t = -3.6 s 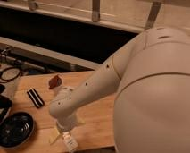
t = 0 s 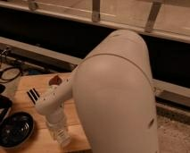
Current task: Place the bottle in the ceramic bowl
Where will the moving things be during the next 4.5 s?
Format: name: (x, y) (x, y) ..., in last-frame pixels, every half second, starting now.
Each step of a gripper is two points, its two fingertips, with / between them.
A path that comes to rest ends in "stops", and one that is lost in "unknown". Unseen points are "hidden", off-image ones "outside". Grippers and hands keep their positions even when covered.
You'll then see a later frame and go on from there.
clear plastic bottle with white label: (59, 132) (55, 130) (48, 125) (38, 121) (29, 121) (24, 124) (20, 124) (17, 124) (16, 125) (16, 127)
robot's right gripper: (59, 136)/(61, 135) (54, 133)/(55, 132) (49, 129)/(50, 128) (41, 125)/(43, 123) (31, 126)/(33, 125) (26, 129)/(28, 127) (18, 128)/(19, 126) (17, 130)/(19, 128) (14, 136)/(22, 125) (9, 142)/(26, 119)

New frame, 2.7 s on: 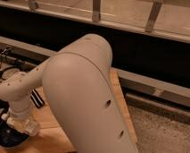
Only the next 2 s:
clear plastic bottle with white label: (22, 124) (19, 123) (17, 125) (16, 126) (16, 127)
robot's right gripper: (25, 129)/(26, 127) (18, 128)/(20, 126) (16, 131)/(19, 128) (11, 139)/(23, 123) (9, 143)/(26, 120)

